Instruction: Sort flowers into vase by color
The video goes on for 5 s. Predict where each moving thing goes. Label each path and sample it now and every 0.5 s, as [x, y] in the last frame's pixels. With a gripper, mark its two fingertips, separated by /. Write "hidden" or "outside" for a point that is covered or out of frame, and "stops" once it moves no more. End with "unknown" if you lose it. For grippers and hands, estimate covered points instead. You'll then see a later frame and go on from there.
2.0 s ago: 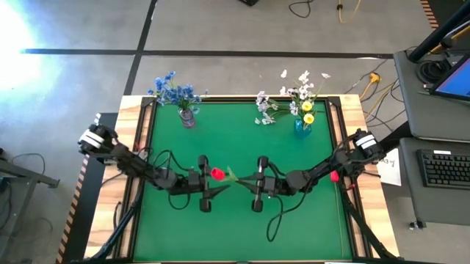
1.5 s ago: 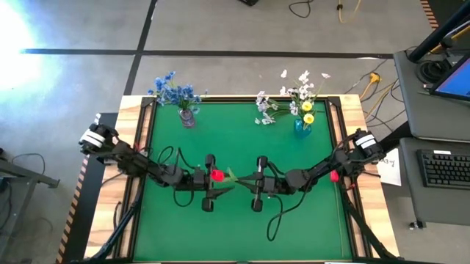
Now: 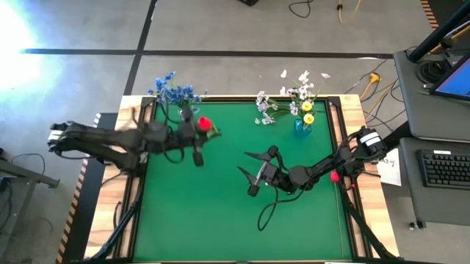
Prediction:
red tulip: [211, 131] [199, 73] [193, 48] [191, 50] [189, 55] [187, 59] [183, 57] [174, 63] [160, 78] [158, 89] [156, 100]
robot's left gripper: [220, 131]/[220, 131] [196, 60]/[196, 60] [196, 51]/[196, 51] [192, 56]/[192, 56] [189, 62]/[189, 62] [188, 66]/[188, 66] [188, 66]/[188, 66] [180, 61]/[180, 61] [167, 86]/[167, 86] [162, 102]/[162, 102] [159, 109]/[159, 109]
robot's right gripper: [237, 165]/[244, 153] [237, 166]/[243, 153] [236, 164]/[242, 152] [235, 152]/[242, 141] [235, 152]/[242, 141] [233, 151]/[240, 140] [229, 155]/[236, 144] [204, 141]/[209, 130] [193, 138]/[200, 124] [186, 136]/[193, 122] [179, 130]/[188, 117]

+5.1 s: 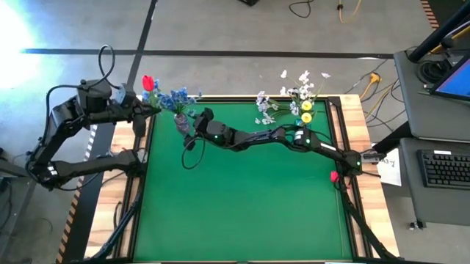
red tulip: [156, 103] [154, 103] [157, 107] [160, 109] [163, 111] [166, 109] [170, 106] [172, 106] [175, 106] [178, 106] [179, 106]
purple glass vase: [182, 123] [182, 122] [182, 122] [182, 122] [182, 122] [182, 122] [183, 122] [184, 122] [188, 121] [193, 120] [194, 120]
blue flower bunch: [173, 101] [173, 101] [173, 101] [173, 101] [173, 101] [174, 100] [175, 99] [176, 98] [180, 98] [185, 98] [186, 98]
robot's left gripper: [160, 109]/[160, 109] [159, 108]/[159, 108] [163, 116]/[163, 116] [172, 126]/[172, 126] [169, 115]/[169, 115] [165, 104]/[165, 104] [169, 98]/[169, 98] [173, 98]/[173, 98] [180, 101]/[180, 101] [183, 103]/[183, 103] [185, 103]/[185, 103]
robot's right gripper: [178, 128]/[187, 115] [182, 132]/[191, 119] [200, 147]/[203, 131] [197, 141]/[202, 125] [188, 136]/[194, 121] [180, 135]/[186, 121] [179, 124]/[187, 111] [180, 123]/[188, 110] [180, 124]/[188, 110] [184, 118]/[192, 105] [186, 119]/[191, 110]

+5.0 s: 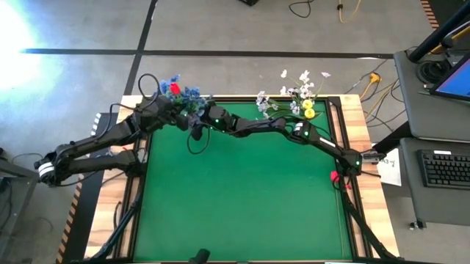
red tulip: [179, 106] [179, 107] [176, 104] [170, 97] [168, 97] [169, 100] [170, 100] [171, 100] [172, 96] [173, 93] [173, 90]
robot's left gripper: [185, 103]/[185, 103] [183, 102]/[183, 102] [178, 102]/[178, 102] [169, 92]/[169, 92] [170, 97]/[170, 97] [171, 99]/[171, 99] [172, 100]/[172, 100] [174, 100]/[174, 100] [174, 100]/[174, 100] [176, 89]/[176, 89] [173, 83]/[173, 83]

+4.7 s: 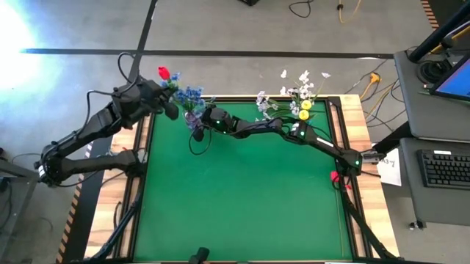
red tulip: [173, 91] [173, 89] [174, 91] [177, 98] [179, 104] [178, 109] stops
robot's left gripper: [175, 86]/[175, 86] [174, 85]/[174, 85] [175, 87]/[175, 87] [177, 92]/[177, 92] [179, 96]/[179, 96] [173, 100]/[179, 105] [169, 103]/[175, 108] [172, 97]/[176, 100] [177, 100]/[177, 100] [170, 101]/[176, 106] [167, 106]/[175, 113]

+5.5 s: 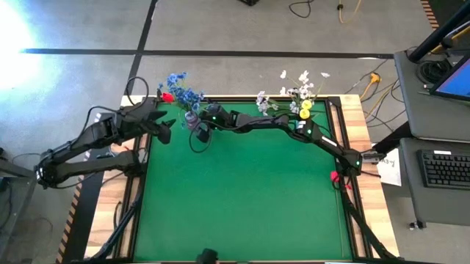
yellow tulip: [304, 119] [306, 119] [309, 120] [309, 122] [309, 125] [311, 125] [318, 121] [326, 116] [346, 119] [342, 133] [327, 142]
yellow tulip: [305, 113] [305, 113] [305, 113] [305, 114] [308, 117] [310, 117] [312, 117] [314, 117] [309, 119] stops
robot's left gripper: [167, 113]/[175, 120] [168, 116]/[176, 122] [168, 117]/[176, 124] [168, 116]/[175, 123] [168, 116]/[175, 123] [168, 116]/[175, 123] [169, 116]/[176, 123] [176, 112]/[180, 122] [184, 111]/[188, 121] [205, 119]/[206, 131] [221, 132]/[221, 145]
robot's right gripper: [194, 127]/[200, 115] [201, 129]/[207, 116] [213, 137]/[216, 122] [223, 142]/[223, 127] [237, 143]/[232, 130] [246, 145]/[242, 131] [226, 154]/[222, 139] [212, 153]/[206, 137] [215, 134]/[212, 114] [233, 118]/[232, 95] [231, 129]/[228, 106]

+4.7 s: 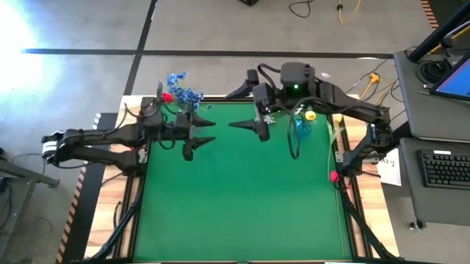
yellow tulip: [333, 142] [323, 142] stops
robot's left gripper: [215, 125]/[215, 137] [221, 130]/[221, 143] [216, 124]/[217, 137] [213, 123]/[213, 136] [207, 119]/[207, 134] [199, 99]/[203, 114] [197, 92]/[202, 107] [194, 87]/[200, 101] stops
robot's right gripper: [231, 125]/[227, 101] [238, 123]/[242, 103] [277, 151]/[288, 138] [299, 168]/[314, 159] [317, 166]/[332, 161] [317, 159]/[331, 154] [320, 153]/[328, 151] [328, 154]/[328, 153] [323, 154]/[323, 154] [331, 153]/[331, 153] [325, 158]/[325, 158]

